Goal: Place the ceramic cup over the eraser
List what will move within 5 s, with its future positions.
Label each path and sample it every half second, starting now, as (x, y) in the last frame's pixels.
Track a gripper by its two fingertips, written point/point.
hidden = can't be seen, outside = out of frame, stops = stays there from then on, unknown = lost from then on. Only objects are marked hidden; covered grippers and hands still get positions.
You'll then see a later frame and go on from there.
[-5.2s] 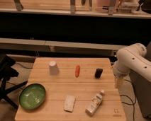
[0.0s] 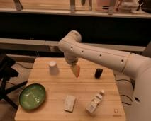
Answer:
white ceramic cup: (54, 68) (54, 68) (54, 69) (55, 69) (55, 70) (55, 70) (56, 70) (56, 71) (57, 71) stops
robot's right gripper: (76, 74)/(69, 61) (71, 72)/(64, 59) (66, 71)/(59, 58) (62, 71)/(55, 58) (61, 70)/(54, 59) (59, 71)/(52, 60) (58, 72)/(51, 61) (59, 72)/(52, 63) (57, 70)/(55, 66) (57, 69)/(56, 68) (57, 68)/(57, 68)

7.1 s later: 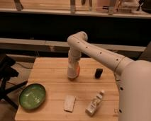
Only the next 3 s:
white ceramic cup: (72, 71) (80, 70) (83, 71) (86, 67) (90, 63) (93, 60) (96, 56)
robot's right gripper: (73, 67)/(73, 66) (81, 66)/(81, 65) (84, 67)/(84, 66) (84, 62)/(84, 62) (92, 52)/(91, 50) (100, 48)/(99, 47) (99, 53)/(99, 52)

